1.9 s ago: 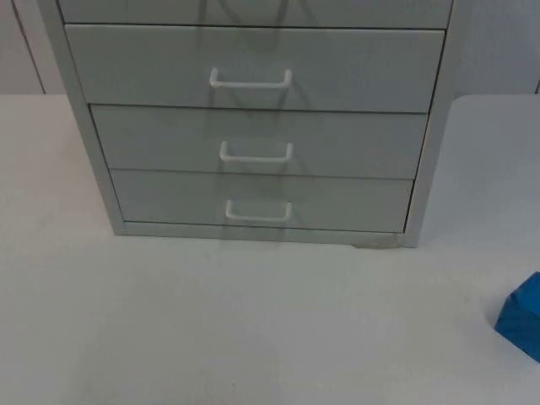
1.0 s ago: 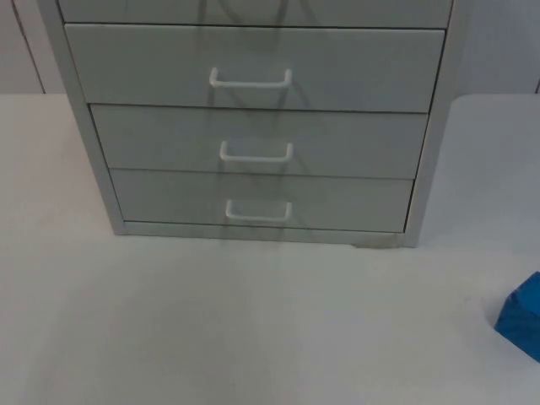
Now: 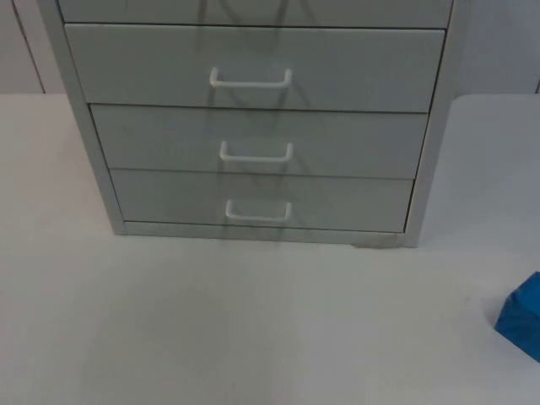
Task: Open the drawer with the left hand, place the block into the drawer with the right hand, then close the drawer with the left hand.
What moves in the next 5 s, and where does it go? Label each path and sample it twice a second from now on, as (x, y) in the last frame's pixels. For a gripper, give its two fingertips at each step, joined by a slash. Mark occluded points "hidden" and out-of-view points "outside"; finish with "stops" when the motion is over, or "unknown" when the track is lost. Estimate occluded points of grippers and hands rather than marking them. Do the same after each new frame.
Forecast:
grey drawer with white handle: (260, 201) (260, 201) (260, 201) (260, 201) (260, 201) (260, 201) (258, 213) (254, 248) (252, 268) (252, 266) (252, 263)
left gripper: outside (31, 274)/(69, 308) (155, 263)/(179, 340) (234, 207)/(240, 275) (257, 207)/(255, 262) (256, 216)/(255, 225) (252, 242)/(251, 252) (245, 317)/(244, 328) (245, 344)/(240, 384) (254, 317)/(244, 403) (239, 257)/(234, 391)

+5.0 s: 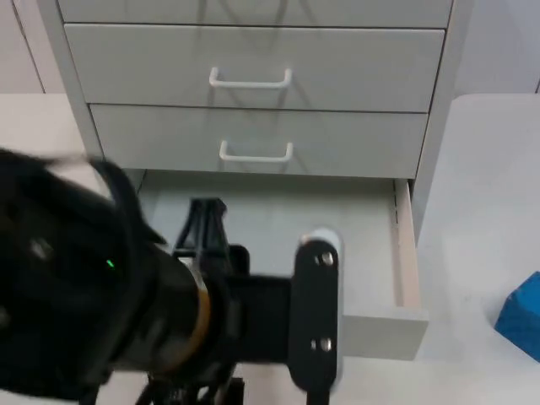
left gripper: (239, 257)/(234, 391) (184, 224)/(222, 336) outside outside outside outside outside outside outside outside outside
right gripper: outside outside outside outside outside outside outside outside (508, 302)/(538, 262) (514, 319)/(538, 281) (519, 332)/(538, 295)

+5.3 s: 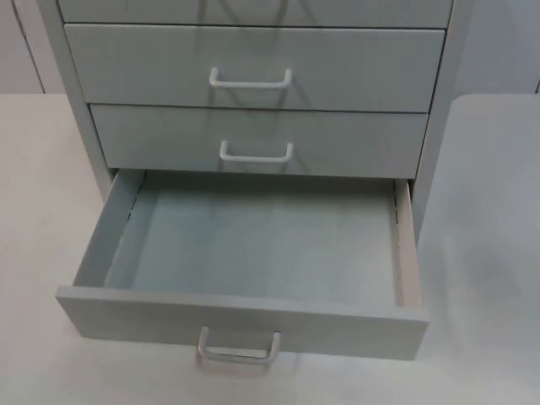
blue block: hidden hidden (452, 223) (361, 239) (330, 288) stops
right gripper: outside outside (454, 261)/(486, 211) (359, 251)/(392, 216) (312, 266)/(355, 245) (363, 202)/(409, 184) (457, 300)/(510, 291) outside outside outside outside

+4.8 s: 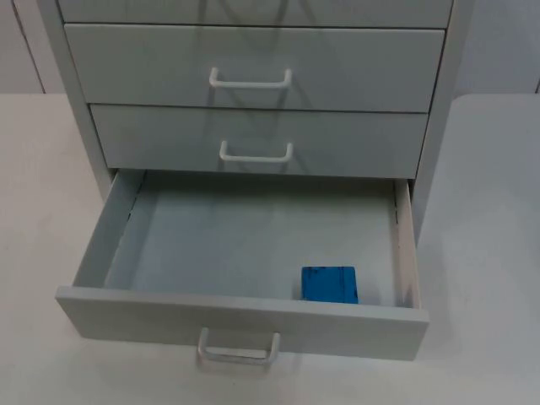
grey drawer with white handle: (252, 263) (252, 263) (252, 263) (252, 263) (252, 263) (254, 250) (255, 237) (258, 219) (259, 208) (260, 203) (260, 203)
blue block: (330, 288) (330, 288) (330, 288) (330, 288) (330, 288) (331, 263) (332, 238) (332, 210) hidden hidden hidden
left gripper: outside outside (46, 97)/(61, 116) (234, 264)/(235, 278) (229, 359)/(229, 372) (231, 319)/(232, 332) (233, 280)/(234, 291) (234, 232)/(235, 242) (229, 205)/(231, 215) (230, 205)/(235, 212) (198, 225)/(206, 230)

